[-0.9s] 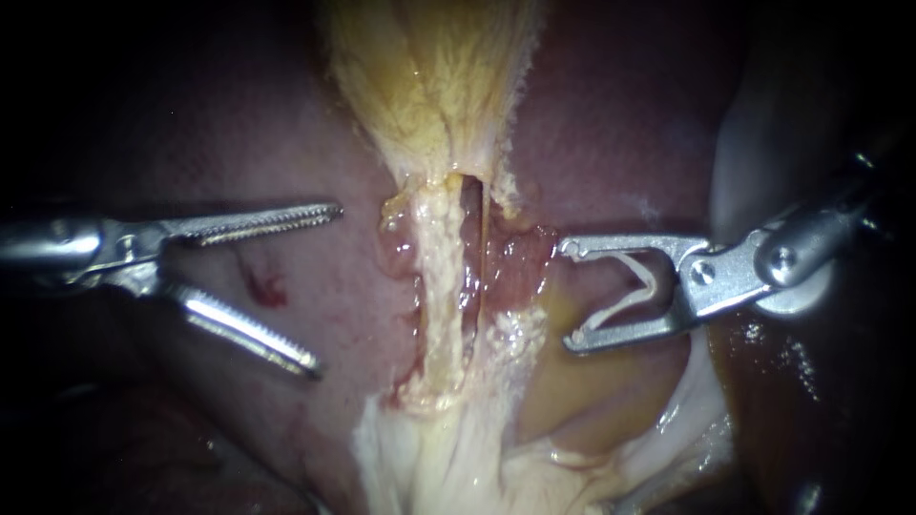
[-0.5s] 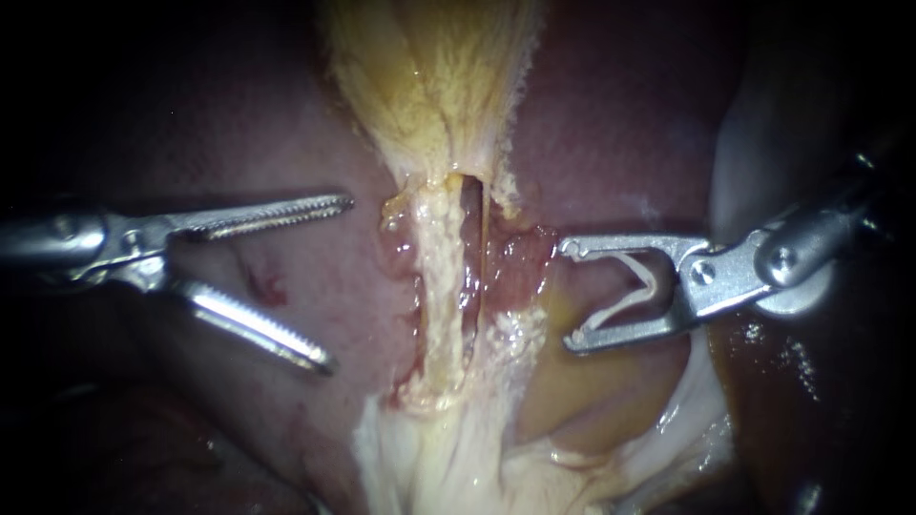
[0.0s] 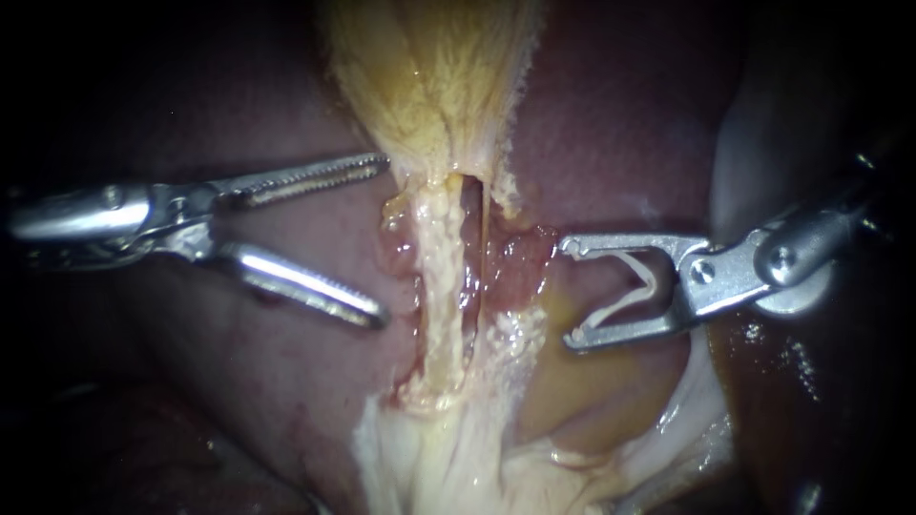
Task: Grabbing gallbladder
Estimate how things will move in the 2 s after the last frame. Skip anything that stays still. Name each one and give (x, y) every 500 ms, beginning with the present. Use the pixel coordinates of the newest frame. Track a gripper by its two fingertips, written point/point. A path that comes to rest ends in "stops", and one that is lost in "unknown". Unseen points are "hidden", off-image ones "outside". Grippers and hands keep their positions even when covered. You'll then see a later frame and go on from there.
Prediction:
left gripper: (388, 162)/(386, 319) (411, 147)/(424, 265) (386, 147)/(391, 233) (362, 147)/(359, 201) (338, 147)/(326, 169)

